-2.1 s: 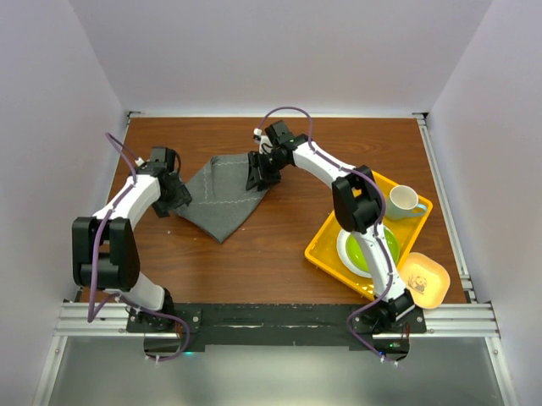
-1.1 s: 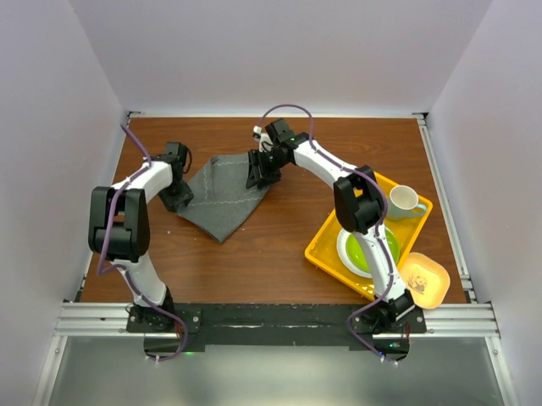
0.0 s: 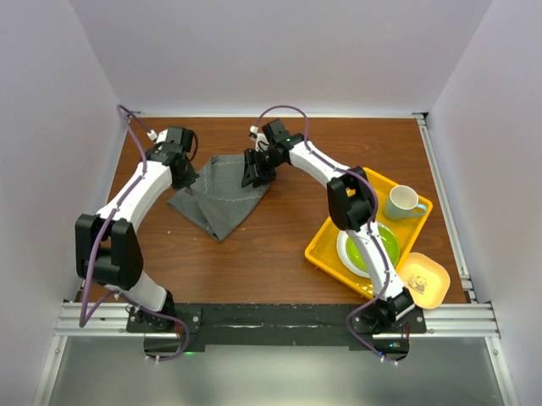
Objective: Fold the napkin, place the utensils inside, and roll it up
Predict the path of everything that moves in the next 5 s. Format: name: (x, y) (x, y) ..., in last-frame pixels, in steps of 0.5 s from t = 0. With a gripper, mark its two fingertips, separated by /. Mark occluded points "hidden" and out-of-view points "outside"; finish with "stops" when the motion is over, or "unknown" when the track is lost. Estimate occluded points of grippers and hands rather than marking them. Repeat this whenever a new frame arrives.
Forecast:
robot's left gripper: (187, 183)/(187, 183) (196, 186)/(196, 186) (195, 179)/(195, 179) (188, 181)/(188, 181) (185, 185)/(185, 185) (183, 190)/(183, 190) (181, 183)/(187, 181) (189, 204)/(189, 204) (186, 201)/(188, 201) (187, 203)/(189, 202) (191, 183)/(193, 183)
robot's right gripper: (242, 186)/(253, 186) (240, 182)/(251, 182) (245, 189)/(252, 188) (255, 192)/(261, 191) (259, 196)/(265, 195) (258, 196)/(263, 196) (249, 174)/(256, 174) (252, 194)/(257, 195) (252, 194)/(258, 194) (248, 206)/(253, 206) (248, 204)/(256, 203)

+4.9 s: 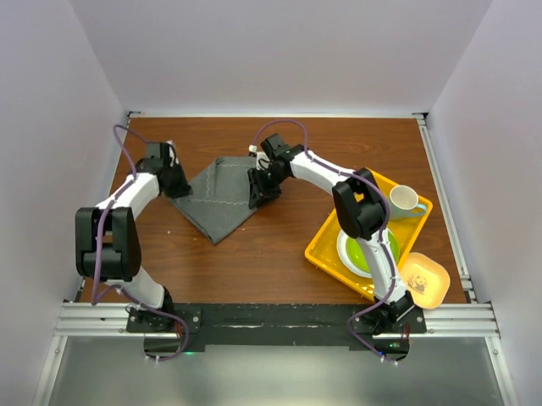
robot's left gripper: (189, 192)/(191, 191) (208, 170)/(208, 170) (212, 167)/(212, 166) (178, 162)/(195, 152) (134, 212)/(155, 194) (109, 229)/(131, 205) (106, 232)/(128, 207) (109, 236)/(131, 211) (127, 250)/(146, 226) (160, 247)/(175, 224) (175, 236)/(185, 213)
robot's right gripper: (250, 207)/(257, 206) (256, 183)/(264, 183) (262, 192)/(270, 192) (241, 200)/(262, 191) (189, 218)/(205, 195) (194, 226)/(205, 210) (193, 232)/(203, 216) (194, 232)/(204, 219) (200, 225)/(203, 221) (199, 228)/(202, 225) (202, 230)/(203, 228)

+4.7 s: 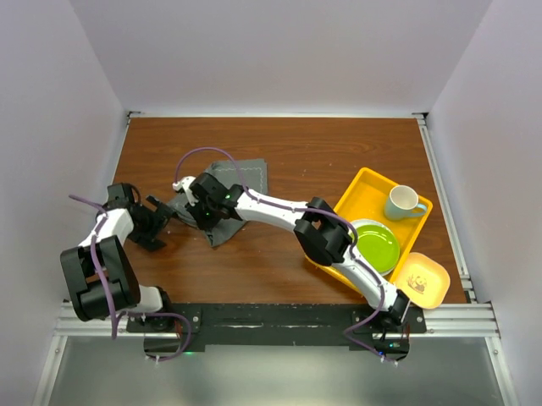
robot's left gripper: (165, 242)/(179, 219) (179, 234)/(189, 212) (189, 231)/(194, 217) (194, 228)/(194, 228) (193, 231)/(193, 231) (193, 234)/(193, 234) (194, 234)/(194, 234) (193, 234)/(193, 234) (187, 226)/(192, 219) (198, 217)/(199, 216) (212, 212)/(212, 212)
robot's right gripper: (200, 229)/(202, 227) (202, 230)/(203, 229) (202, 231)/(203, 230) (204, 232)/(205, 230) (199, 245)/(209, 229) (198, 257)/(208, 236) (198, 248)/(208, 229) (202, 239)/(207, 232) (206, 232)/(207, 231) (214, 229)/(215, 229) (220, 226)/(220, 226)

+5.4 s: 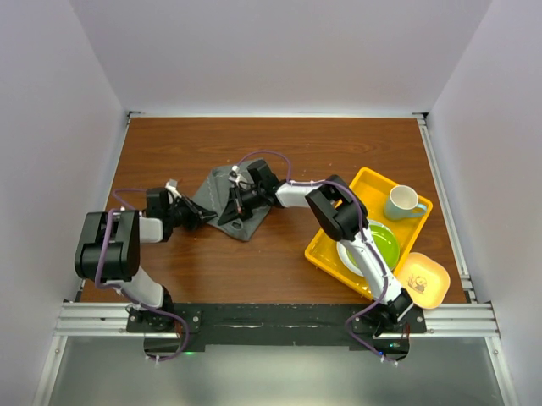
robot's left gripper: (215, 214)/(215, 214) (216, 211)/(216, 211) (217, 211)/(217, 211) (217, 211)/(217, 211) (217, 211)/(217, 211) (217, 210)/(217, 210) (213, 205)/(217, 201) (215, 202)/(215, 202) (218, 208)/(218, 208) stops
robot's right gripper: (221, 225)/(221, 225) (219, 215)/(229, 217) (225, 223)/(240, 214) (232, 228)/(242, 220) (232, 226)/(243, 221) (238, 225)/(238, 225) (240, 224)/(240, 224) (240, 224)/(240, 224) (239, 224)/(241, 223) (242, 217)/(259, 210) (213, 232)/(226, 209)

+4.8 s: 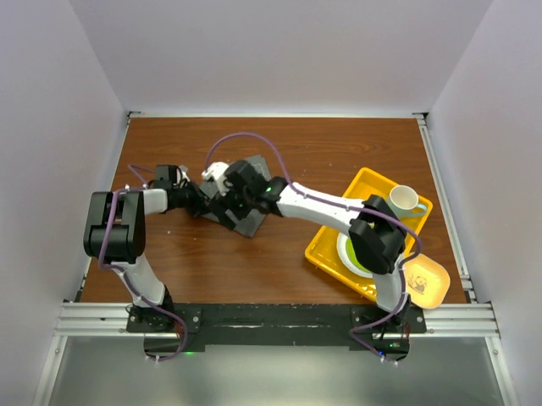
robot's left gripper: (219, 207)/(219, 207) (220, 206)/(220, 206) (220, 205)/(220, 205) (195, 188)/(206, 179) (207, 224)/(216, 212) (217, 219)/(222, 208) (222, 209)/(222, 209) (222, 210)/(222, 210) (221, 213)/(221, 213) (221, 215)/(221, 215) (207, 212)/(216, 203)
robot's right gripper: (223, 222)/(238, 201) (219, 232)/(230, 211) (226, 219)/(228, 216) (226, 218)/(227, 217) (230, 219)/(231, 219) (231, 219)/(232, 219) (230, 218)/(234, 218) (235, 222)/(249, 213) (228, 233)/(240, 214) (228, 224)/(232, 218) (228, 221)/(230, 220)

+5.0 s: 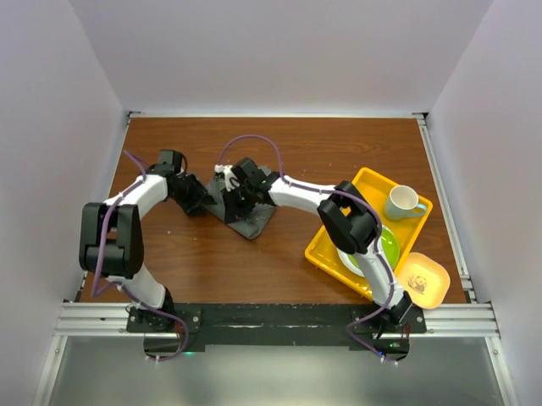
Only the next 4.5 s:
robot's left gripper: (207, 212)/(216, 203) (215, 194)/(215, 194) (225, 200)/(225, 200) (226, 201)/(226, 201) (227, 201)/(227, 201) (228, 202)/(228, 202) (228, 202)/(228, 202) (228, 202)/(228, 202) (222, 201)/(224, 199) (218, 186)/(218, 186)
robot's right gripper: (228, 221)/(230, 220) (229, 221)/(230, 221) (232, 221)/(234, 222) (234, 215)/(245, 214) (257, 228)/(262, 226) (248, 226)/(263, 211) (227, 220)/(239, 202) (231, 217)/(236, 211) (229, 214)/(230, 214) (233, 212)/(233, 212)

